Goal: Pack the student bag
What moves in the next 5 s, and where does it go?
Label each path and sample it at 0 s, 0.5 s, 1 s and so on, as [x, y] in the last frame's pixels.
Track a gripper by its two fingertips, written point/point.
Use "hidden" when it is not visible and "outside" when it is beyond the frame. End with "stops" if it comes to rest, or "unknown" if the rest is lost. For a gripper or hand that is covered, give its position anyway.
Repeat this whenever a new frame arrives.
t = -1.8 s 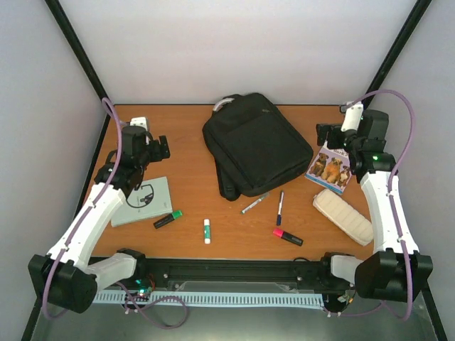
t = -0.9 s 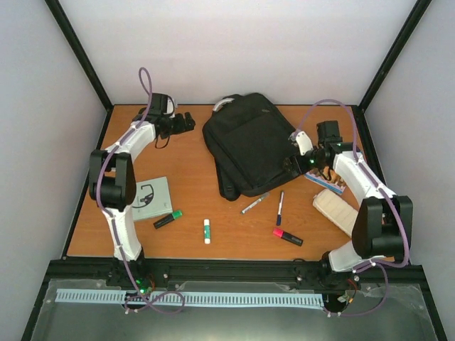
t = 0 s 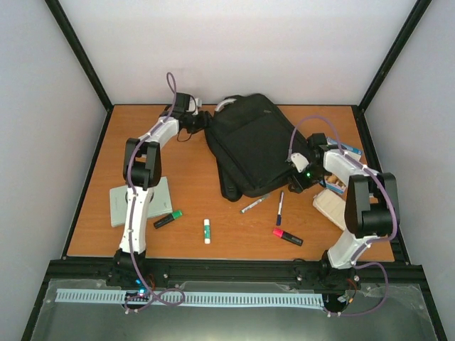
black backpack: [257, 146] [247, 151] [226, 146] [215, 147] [214, 149] [213, 149] [220, 146] [231, 143] [237, 143] [236, 144] [237, 147]
silver pen: [255, 203] [259, 208] [261, 211] stops
robot's left gripper: [206, 127]/[217, 123] [199, 144]/[208, 141] [180, 165]/[191, 160] [176, 178]/[192, 172] [168, 181]/[188, 173] [167, 157]/[188, 151] [168, 161]/[187, 155] [197, 173]/[216, 170] [194, 162]/[217, 161] [180, 140]/[201, 134] [193, 156]/[209, 149]
robot's right gripper: [289, 190]/[301, 183] [288, 183]/[298, 176] [272, 155]/[282, 147] [266, 147]/[281, 137] [272, 161]/[288, 150] [248, 191]/[252, 184] [253, 188]/[258, 183] [271, 160]/[278, 155] [282, 158]/[292, 154] [278, 164]/[290, 160] [267, 172]/[277, 170]

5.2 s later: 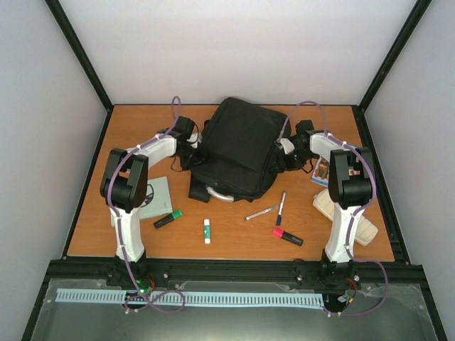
black backpack: [239, 149] [240, 152] [238, 154] [238, 154] [238, 154] [242, 152] [250, 148] stops
pale green book with letter G: [141, 202] [141, 202] [141, 202] [141, 202] [141, 202] [141, 202] [141, 199] [142, 193] [155, 170] [161, 162] [161, 162]
robot's left gripper: [198, 168]/[215, 162] [202, 175]/[221, 170] [196, 175]/[218, 170] [167, 164]/[191, 156] [141, 195]/[165, 182] [139, 215]/[158, 195] [136, 220]/[151, 198] [127, 217]/[141, 195] [135, 184]/[153, 167] [137, 171]/[156, 156] [133, 132]/[154, 121]
robot's right gripper: [269, 172]/[279, 170] [269, 169]/[282, 166] [271, 162]/[287, 158] [275, 149]/[290, 143] [245, 168]/[255, 158] [241, 187]/[251, 175] [257, 178]/[269, 169] [256, 177]/[268, 168] [255, 178]/[267, 169] [240, 151]/[252, 139] [237, 173]/[247, 163]

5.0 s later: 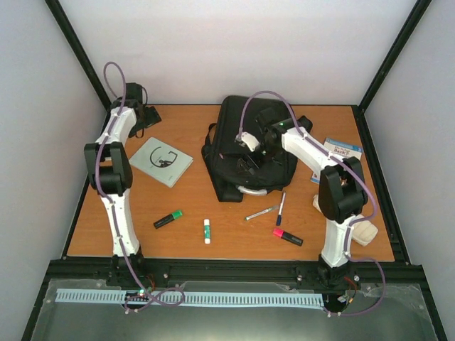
pale green book with letter G: [161, 162] [164, 165] [167, 168] [171, 184] [171, 184] [171, 184] [172, 184] [174, 181] [176, 178] [173, 182] [172, 182]
robot's left gripper: [134, 132]/[154, 121] [145, 139]/[165, 130] [156, 141]/[176, 134] [166, 152]/[188, 147] [141, 173]/[163, 161] [146, 198]/[166, 184] [147, 198]/[166, 184] [156, 186]/[172, 172] [163, 184]/[174, 171] [170, 192]/[177, 182] [168, 192]/[173, 185]
robot's right gripper: [237, 173]/[247, 163] [239, 179]/[250, 168] [240, 181]/[251, 171] [239, 177]/[249, 167] [213, 166]/[222, 157] [194, 186]/[203, 179] [193, 190]/[198, 186] stops

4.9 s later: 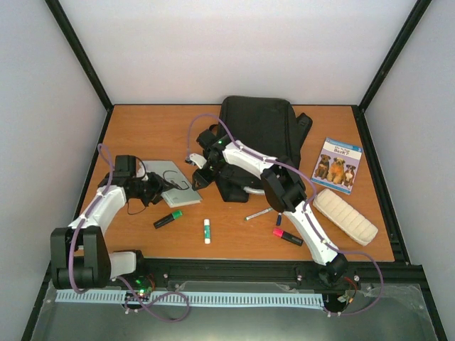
black backpack: [258, 147] [258, 147] [258, 147] [258, 147] [258, 147] [258, 145] [257, 141] [255, 137] [254, 137] stops
pale green book with letter G: [172, 183] [170, 180] [166, 176] [185, 155] [203, 157] [207, 168] [211, 171] [218, 178] [235, 178] [253, 167] [255, 163]
robot's left gripper: [169, 193]/[174, 186] [166, 190]/[170, 185] [161, 184]/[165, 180] [163, 154]/[167, 151] [190, 167]/[193, 165] [192, 179]/[195, 177] [193, 178]/[196, 177] [204, 187]/[206, 186] [220, 189]/[222, 189] [239, 170]/[241, 168] [242, 165]/[245, 163]
robot's right gripper: [193, 190]/[198, 186] [192, 191]/[197, 186] [193, 190]/[199, 186] [238, 158]/[245, 150] [275, 179]/[279, 168] [266, 182]/[269, 170] [263, 172]/[264, 170] [266, 128]/[266, 127] [262, 126]/[263, 126] [259, 130]/[259, 130] [256, 134]/[256, 134]

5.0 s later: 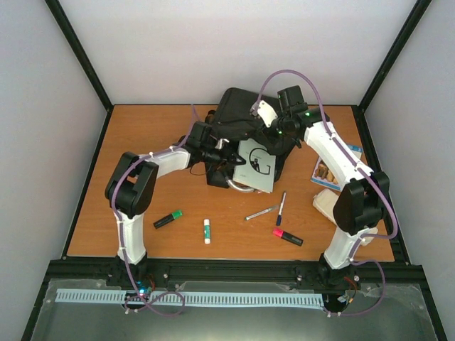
black backpack: [252, 139] [248, 139] [245, 140] [245, 140] [244, 140] [244, 141] [242, 142] stops
pale green book with letter G: [256, 163] [247, 162] [250, 163] [250, 163] [250, 161] [250, 154] [251, 145] [250, 140] [250, 140] [250, 141] hidden
robot's left gripper: [243, 165]/[246, 163] [224, 162]/[235, 158] [228, 175]/[241, 183] [233, 180]/[242, 192] [239, 177]/[245, 190] [240, 172]/[244, 181] [241, 161]/[244, 168] [239, 152]/[243, 160] [240, 156]/[248, 168] [218, 174]/[232, 186] [197, 155]/[217, 154]
robot's right gripper: [256, 134]/[256, 133] [254, 137]/[255, 136] [254, 137]/[254, 137] [253, 138]/[254, 137] [252, 139]/[253, 139] [251, 141]/[251, 140] [250, 143]/[250, 142] [249, 143]/[250, 143] [249, 142]/[250, 142] [249, 159]/[250, 156] [264, 157]/[274, 151]

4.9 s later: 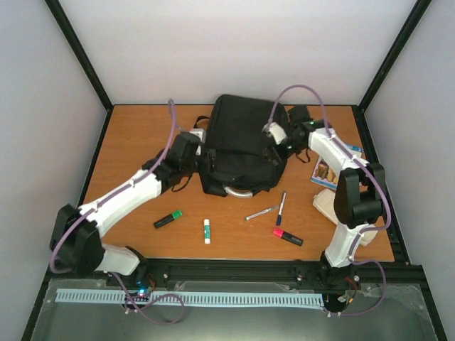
black backpack: [243, 145] [245, 145] [241, 146] [229, 148] [216, 151] stops
book with dogs on the cover: [337, 166] [337, 166] [337, 166] [337, 166] [337, 166] [337, 166] [337, 166] [336, 165] [328, 165] [302, 164] [292, 165]
robot's left gripper: [197, 156]/[217, 156] [201, 164]/[216, 158] [205, 173]/[217, 169] [184, 177]/[201, 172] [174, 169]/[195, 166] [198, 154]/[219, 155] [217, 161]/[239, 165] [229, 153]/[252, 153] [249, 152]/[264, 150] [260, 164]/[273, 160] [265, 166]/[277, 163]
robot's right gripper: [260, 161]/[270, 154] [283, 146]/[296, 145] [273, 145]/[282, 145] [249, 140]/[258, 138] [267, 137]/[279, 135] [319, 147]/[335, 146] [340, 168]/[357, 169] [343, 168]/[360, 170] [336, 165]/[349, 165] [305, 162]/[316, 161] [312, 157]/[323, 157]

